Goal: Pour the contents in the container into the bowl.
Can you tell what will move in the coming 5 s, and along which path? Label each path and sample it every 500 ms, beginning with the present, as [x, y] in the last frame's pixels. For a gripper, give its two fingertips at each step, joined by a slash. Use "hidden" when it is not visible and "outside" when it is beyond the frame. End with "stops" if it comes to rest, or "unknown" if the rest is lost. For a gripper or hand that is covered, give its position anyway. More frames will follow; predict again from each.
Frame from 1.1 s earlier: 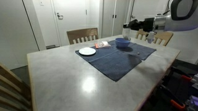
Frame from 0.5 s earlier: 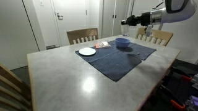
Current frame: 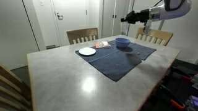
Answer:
clear plastic container: [124, 27] [126, 22] [126, 21] [124, 24] [124, 23] [124, 24] [123, 26] [122, 29] [123, 29] [124, 31] [121, 38]
small brown nuts: [123, 33] [124, 28] [124, 28] [122, 31] [124, 34] hidden hidden hidden hidden hidden hidden
black robot gripper: [121, 20]/[122, 20] [124, 13]/[125, 13] [127, 13]/[128, 13] [125, 15]/[127, 15] [126, 14]/[128, 15] [127, 15]/[127, 16] [122, 19]/[123, 19] [119, 24]/[120, 23] [118, 27]/[119, 26] [117, 32]/[118, 30] [114, 40]/[114, 39]

